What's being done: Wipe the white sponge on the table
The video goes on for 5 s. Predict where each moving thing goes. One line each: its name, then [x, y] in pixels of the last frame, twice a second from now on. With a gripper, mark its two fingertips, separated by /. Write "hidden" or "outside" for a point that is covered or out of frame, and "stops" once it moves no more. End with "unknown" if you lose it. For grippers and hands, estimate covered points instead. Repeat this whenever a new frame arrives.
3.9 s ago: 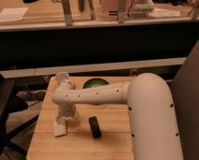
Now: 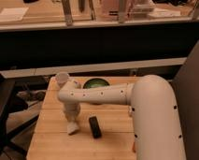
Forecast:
white sponge: [72, 127] [72, 127] [72, 127] [72, 127] [72, 127] [72, 127] [73, 127] [70, 126] [62, 128] [57, 134] [62, 129]
robot's right gripper: [74, 120]/[72, 120] [74, 120]/[72, 120] [74, 120]/[72, 120] [73, 120]/[71, 120] [74, 121]/[72, 120] [74, 121]/[72, 121] [74, 121]/[72, 121] [73, 119]/[72, 119] [63, 120]/[61, 120] [57, 128]/[55, 128] [63, 121]/[61, 121]

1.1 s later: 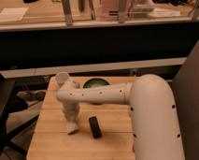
white sponge: [72, 127] [72, 127] [72, 127] [72, 127] [73, 127] [69, 126] [60, 130] [57, 135] [63, 128] [71, 126] [72, 130]
robot's right gripper: [74, 120]/[72, 120] [73, 120]/[71, 120] [74, 121]/[72, 121] [74, 121]/[72, 121] [74, 121]/[72, 121] [72, 119]/[70, 119] [60, 122]/[58, 122] [58, 128]/[56, 128] [65, 121]/[63, 121] [72, 119]/[70, 119] [72, 122]/[70, 123]

